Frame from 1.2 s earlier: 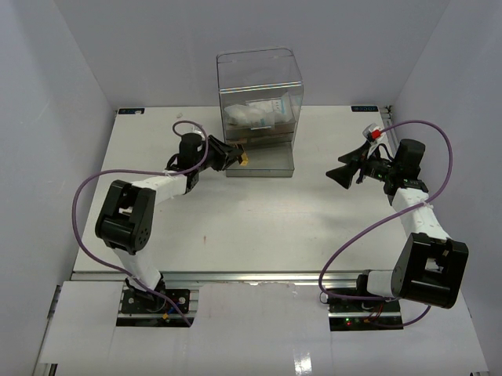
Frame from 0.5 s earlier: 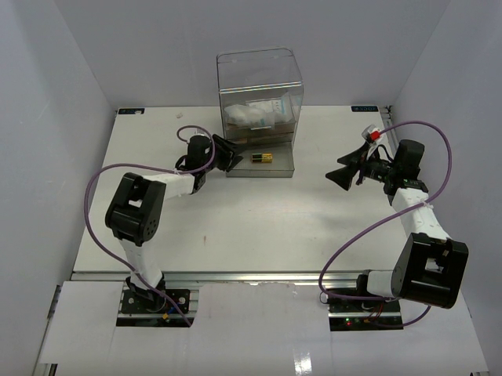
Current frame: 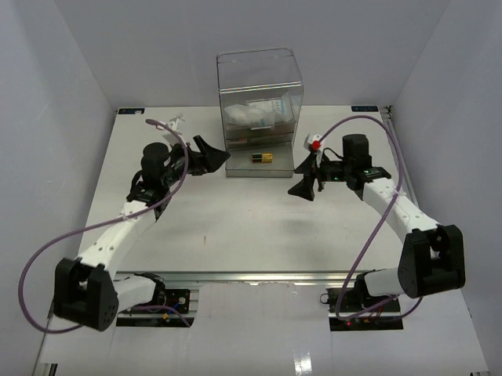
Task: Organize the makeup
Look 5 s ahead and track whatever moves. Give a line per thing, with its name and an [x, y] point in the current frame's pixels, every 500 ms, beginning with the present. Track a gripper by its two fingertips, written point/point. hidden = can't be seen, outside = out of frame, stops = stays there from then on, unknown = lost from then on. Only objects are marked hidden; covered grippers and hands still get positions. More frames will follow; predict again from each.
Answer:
black and gold lipstick: hidden hidden hidden [136, 217] [154, 206] [197, 183] [241, 162] [244, 153] [246, 156] [248, 161] [248, 161]
robot's left gripper: [213, 156]/[229, 154] [170, 171]/[195, 170] [150, 207]/[167, 188] [131, 224]/[137, 201] [135, 212]/[137, 203] [167, 183]/[169, 178] [241, 159]/[245, 156] [238, 154]/[240, 149] [236, 157]/[241, 142] [230, 152]/[242, 142] [195, 168]/[213, 171]
robot's right gripper: [287, 191]/[293, 172] [243, 196]/[246, 175] [290, 193]/[298, 175] [314, 193]/[322, 176] [315, 196]/[323, 178] [316, 194]/[323, 175] [316, 196]/[324, 176] [316, 197]/[323, 177] [317, 198]/[324, 179] [317, 204]/[323, 182] [282, 219]/[278, 198]

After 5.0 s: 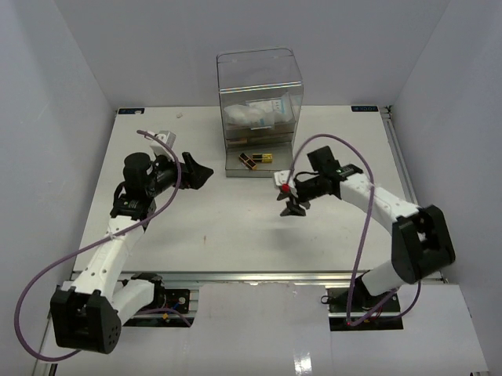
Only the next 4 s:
clear plastic organizer drawer: [260, 161] [259, 152] [259, 145] stops
robot's left gripper: [193, 167]/[212, 170] [181, 160]/[202, 164] [178, 159]/[200, 163] [178, 162]/[199, 165] [188, 168]/[206, 170] [198, 154]/[213, 154] stops
robot's right gripper: [279, 215]/[276, 199] [262, 183]/[263, 176] [260, 173]/[266, 152] [257, 181]/[261, 161] [312, 158]/[325, 142] [344, 167]/[363, 162] [364, 169]/[389, 167] stops

